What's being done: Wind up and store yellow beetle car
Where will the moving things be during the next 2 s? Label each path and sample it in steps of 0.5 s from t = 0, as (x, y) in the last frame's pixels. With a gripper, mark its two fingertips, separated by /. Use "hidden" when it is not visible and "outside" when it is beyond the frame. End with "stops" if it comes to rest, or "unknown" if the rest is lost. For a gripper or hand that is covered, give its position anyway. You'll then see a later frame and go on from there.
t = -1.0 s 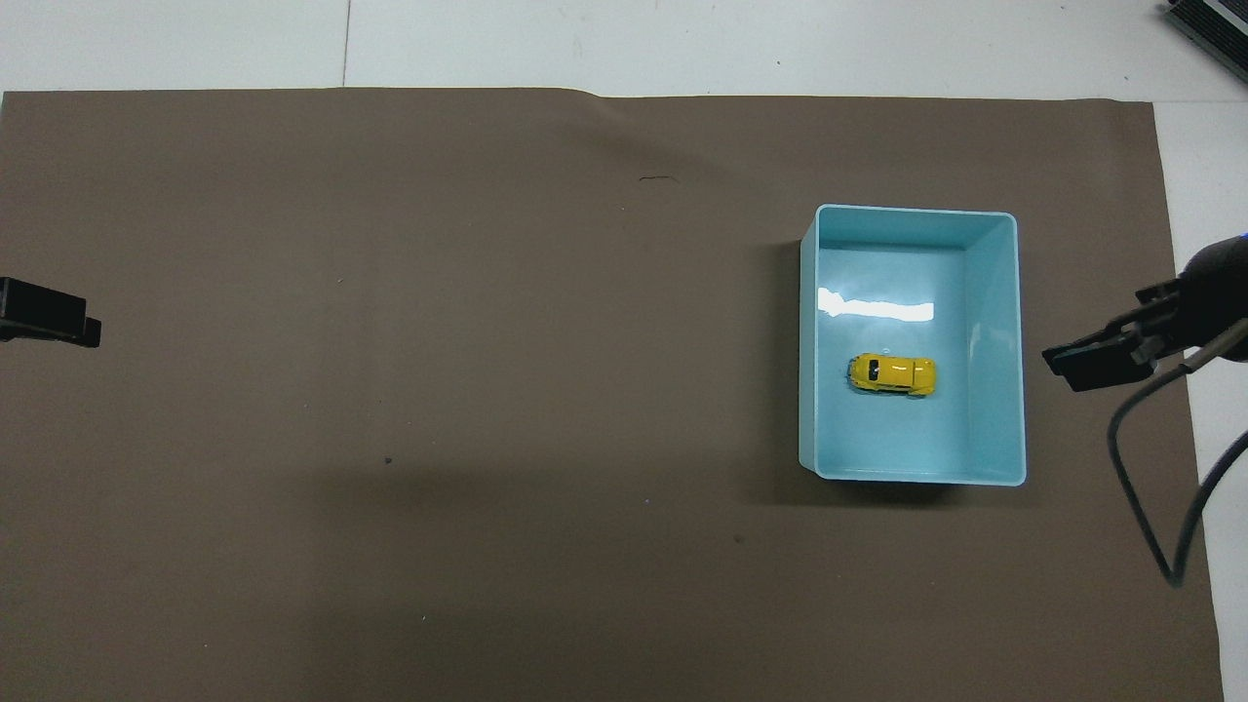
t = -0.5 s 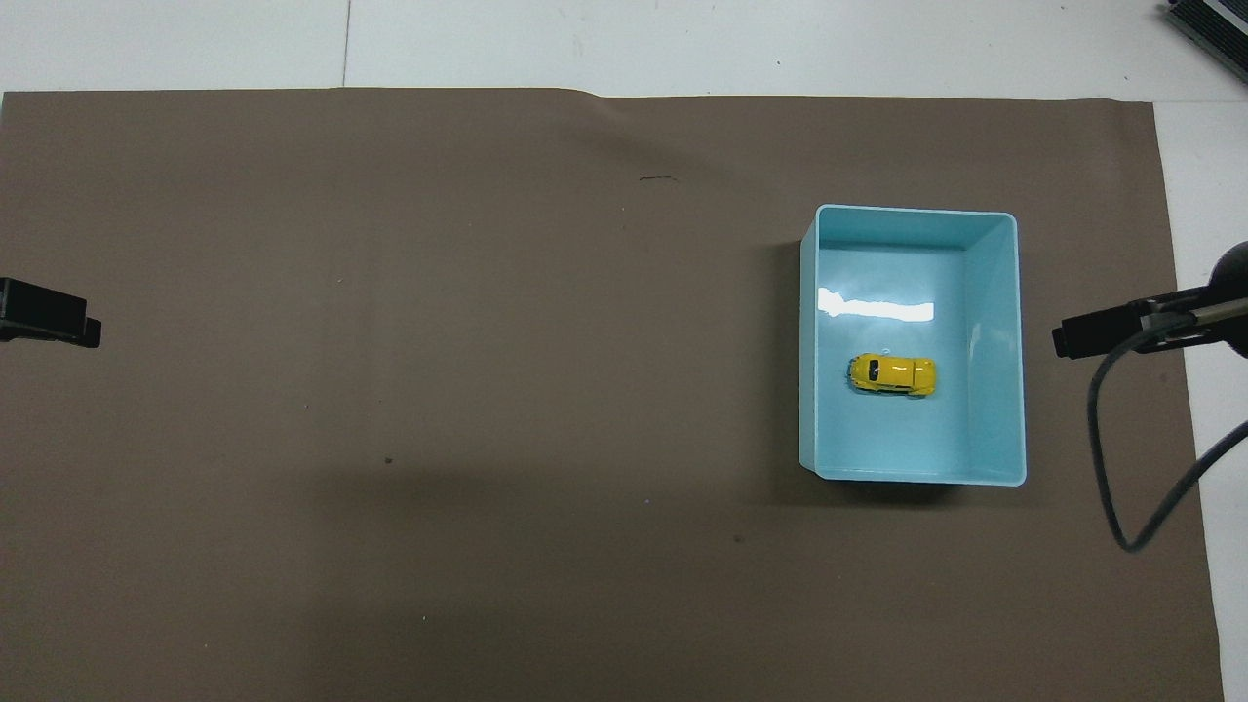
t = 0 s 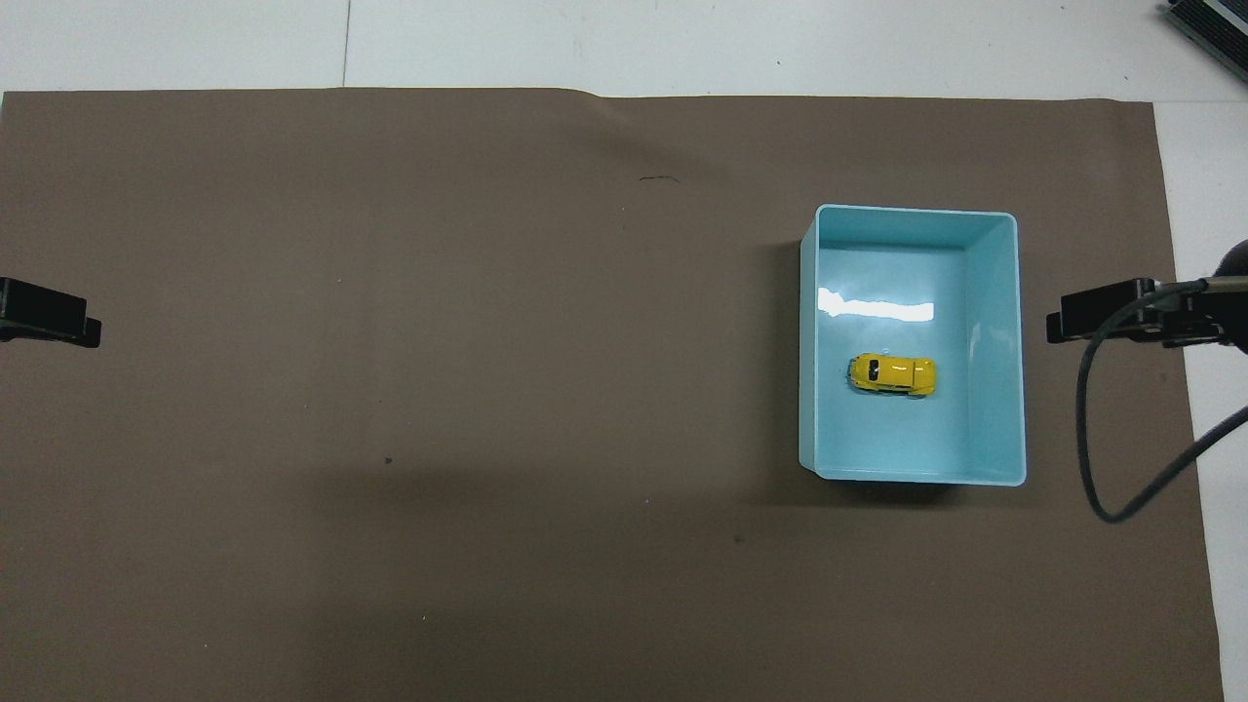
robot's right gripper: (1165, 333)/(1056, 329) (1183, 335)/(1073, 327) (1192, 335)/(1080, 328) (1214, 336)/(1102, 327) (1214, 337)/(1102, 327)

